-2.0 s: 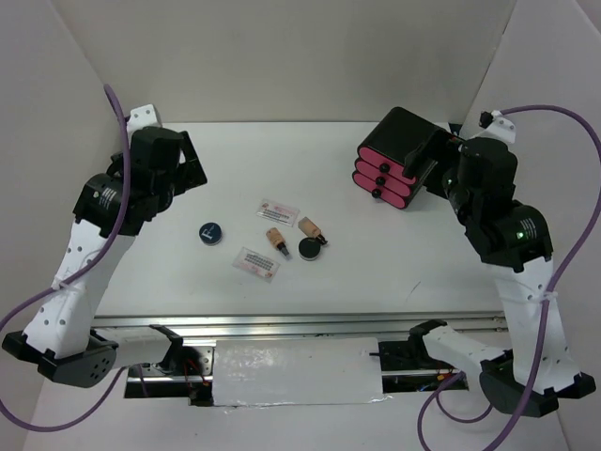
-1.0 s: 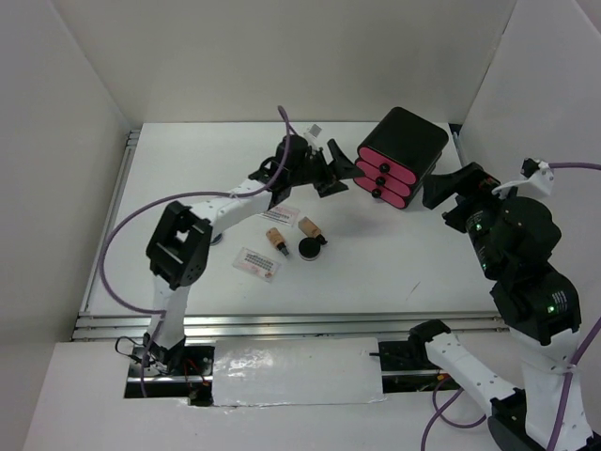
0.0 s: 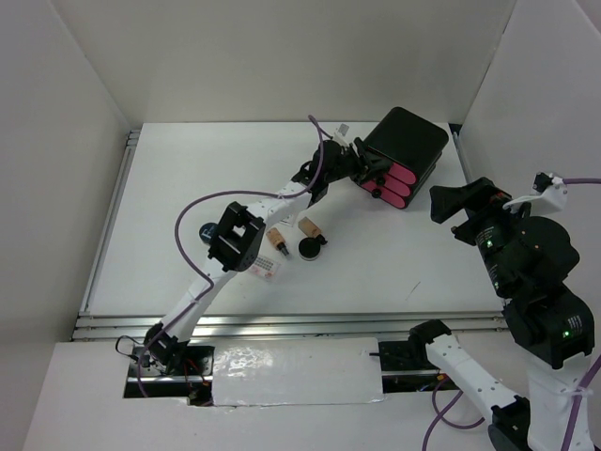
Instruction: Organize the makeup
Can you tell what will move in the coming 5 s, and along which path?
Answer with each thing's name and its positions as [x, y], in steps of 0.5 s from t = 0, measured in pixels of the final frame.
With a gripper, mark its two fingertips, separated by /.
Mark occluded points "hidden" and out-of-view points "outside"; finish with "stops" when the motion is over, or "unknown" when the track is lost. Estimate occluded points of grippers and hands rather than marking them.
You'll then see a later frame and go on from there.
pink drawer with black knob: [388, 164] [384, 163] [363, 157] [358, 163] [355, 167] stops
pink drawer with black knob: [383, 178] [380, 176] [361, 169] stops
clear false eyelash pack: [256, 264] [256, 264] [256, 264] [256, 264] [256, 264] [256, 264] [256, 264] [256, 264] [256, 264] [256, 266] [233, 248]
robot's left gripper: [383, 171]/[391, 161] [378, 167]/[383, 160] [351, 162]/[356, 155] [342, 175]/[347, 168] [327, 181]/[341, 166] [274, 179]/[298, 162] [168, 228]/[197, 207] [148, 246]/[180, 226] [148, 245]/[181, 225] [151, 248]/[183, 229] [147, 240]/[179, 219]
robot's right gripper: [433, 182]/[466, 200] [433, 182]/[467, 199] [425, 176]/[458, 192] [419, 177]/[451, 194] [408, 180]/[439, 194] [358, 186]/[390, 190] [261, 247]/[287, 228] [242, 258]/[263, 237] [243, 270]/[262, 248] [247, 272]/[261, 256] [222, 251]/[239, 234]

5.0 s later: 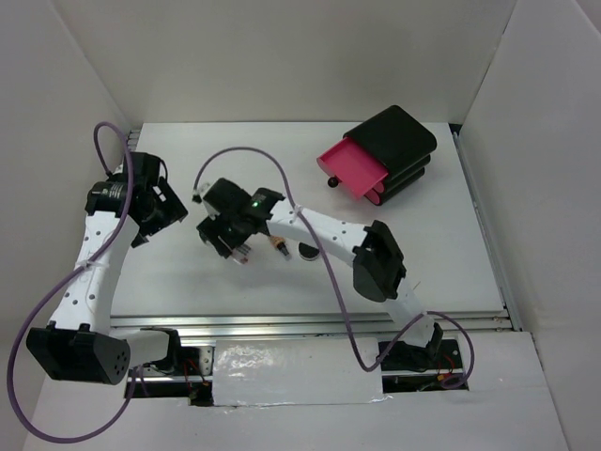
clear false eyelash pack: [232, 247] [319, 155] [347, 169] [349, 171] [349, 172] [349, 172] hidden hidden [349, 172] stops
clear false eyelash pack: hidden [278, 212] [278, 212] [278, 212] [278, 212] [277, 213] [276, 214] [275, 215] [286, 198] [310, 170] [333, 142]
robot's left gripper: [147, 239]/[179, 219] [157, 233]/[188, 214] [164, 234]/[196, 217] [174, 223]/[206, 208] [228, 199]/[258, 186] [258, 212]/[281, 193] [264, 223]/[283, 204] [265, 223]/[281, 207] [273, 203]/[288, 187] [289, 142]/[305, 121] [325, 144]/[341, 126]
robot's right gripper: [222, 251]/[239, 234] [301, 142]/[323, 130] [339, 161]/[359, 148] [333, 153]/[361, 138] [317, 142]/[353, 140] [322, 168]/[357, 166] [311, 192]/[343, 184] [307, 201]/[338, 189] [314, 199]/[346, 187] [319, 194]/[353, 183] [329, 189]/[365, 178]

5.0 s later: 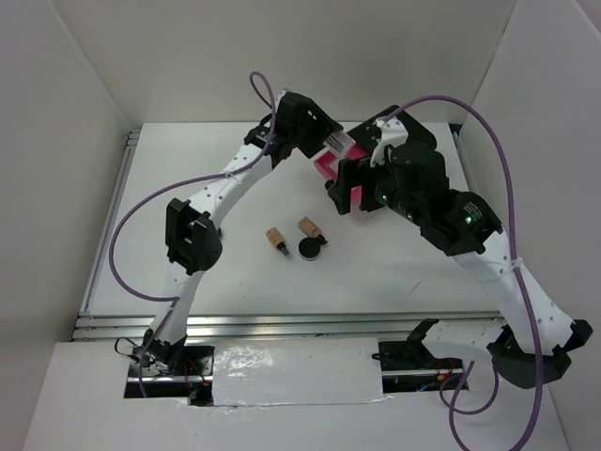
pink drawer with black knob: [353, 169] [352, 170] [350, 170] [350, 170] [350, 170] [351, 170] [354, 168] [362, 162] [369, 157] stops
clear false eyelash pack: [334, 141] [344, 157] [344, 171] [345, 174] [345, 174] [345, 173] [349, 172] hidden hidden hidden hidden
robot's left gripper: [325, 144]/[341, 126] [336, 157]/[352, 140] [335, 156]/[356, 134] [261, 156]/[285, 133] [220, 198]/[248, 178] [182, 213]/[213, 195] [186, 219]/[217, 203] [189, 218]/[220, 203] [192, 219]/[223, 205] [200, 216]/[230, 201] [268, 200]/[292, 185]
robot's right gripper: [329, 189]/[365, 178] [335, 185]/[372, 176] [335, 186]/[372, 177] [317, 209]/[347, 200] [320, 218]/[320, 218] [331, 206]/[331, 206] [337, 187]/[337, 187] [350, 175]/[350, 175] [362, 163]/[362, 163] [355, 164]/[359, 162] [341, 167]/[364, 165]

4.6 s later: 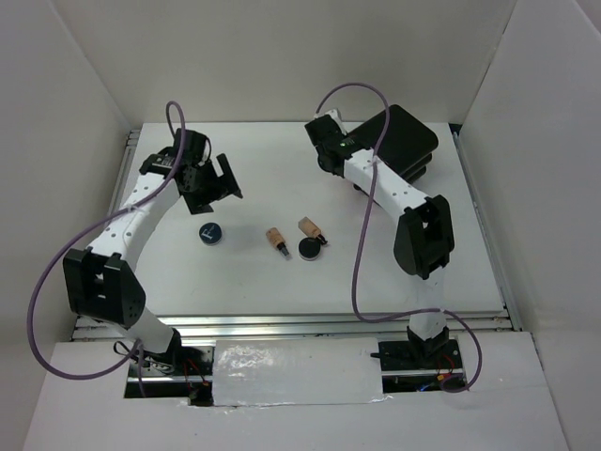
pink drawer with black knob: hidden [366, 170] [366, 170] [366, 170] [364, 169] [357, 170] [352, 171] stops
robot's left gripper: [213, 210]/[242, 195] [298, 194]/[319, 177] [357, 188]/[368, 171] [363, 182]/[370, 168] [359, 175]/[364, 167] [347, 180]/[352, 172] [329, 187]/[339, 169] [287, 165]/[307, 145] [194, 231]/[219, 213] [194, 240]/[219, 223] [200, 242]/[220, 226]
robot's right gripper: [350, 165]/[356, 162] [349, 157]/[380, 161] [383, 165]/[413, 173] [392, 169]/[423, 175] [387, 171]/[417, 175] [379, 171]/[408, 175] [366, 173]/[394, 175] [351, 174]/[378, 177] [317, 173]/[347, 174] [299, 175]/[328, 172] [289, 177]/[318, 172]

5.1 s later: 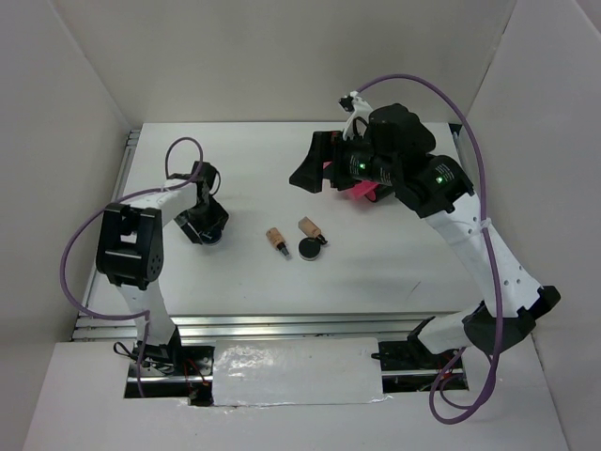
round navy powder jar: [210, 234] [255, 176] hidden hidden hidden hidden hidden hidden hidden hidden hidden
round black powder jar: [309, 249] [309, 249] [309, 249] [309, 249] [309, 249] [309, 249] [309, 249] [309, 249] [309, 249] [314, 240] [325, 209]
robot's left gripper: [200, 243]/[221, 228] [216, 212]/[235, 198] [316, 149]/[334, 139] [334, 152]/[351, 144] [331, 149]/[353, 140] [298, 154]/[327, 148] [301, 225]/[332, 233] [301, 237]/[329, 248] [298, 246]/[323, 257] [298, 247]/[319, 257] [324, 191]/[347, 200]
robot's right gripper: [289, 177]/[318, 172] [293, 167]/[324, 163] [318, 151]/[352, 152] [331, 158]/[365, 158] [329, 158]/[363, 158] [327, 166]/[361, 165] [321, 169]/[354, 168] [318, 171]/[350, 170] [317, 171]/[349, 170] [316, 171]/[348, 170] [324, 148]/[357, 148]

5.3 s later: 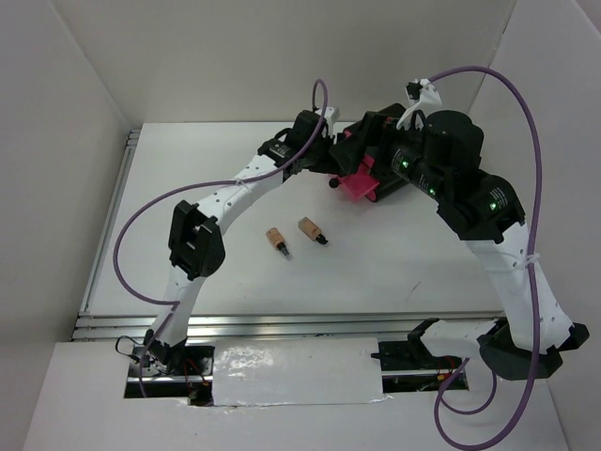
pink drawer with black knob: [349, 173] [349, 173] [349, 173] [348, 174] [348, 174] [348, 174] [353, 170] [360, 165] stops
robot's left gripper: [326, 165]/[348, 168] [343, 160]/[363, 161] [342, 172]/[366, 172] [337, 169]/[362, 168] [204, 162]/[230, 144] [200, 201]/[231, 188] [204, 205]/[234, 194] [206, 205]/[236, 194] [218, 205]/[246, 194] [287, 184]/[305, 169] [340, 183]/[350, 172]
robot's right gripper: [331, 145]/[365, 146] [334, 148]/[368, 149] [335, 148]/[369, 149] [334, 155]/[368, 155] [311, 170]/[311, 170] [331, 190]/[331, 190] [340, 185]/[340, 185] [362, 178]/[362, 178] [356, 174]/[359, 173] [332, 156]/[366, 157] [356, 168]/[388, 176]

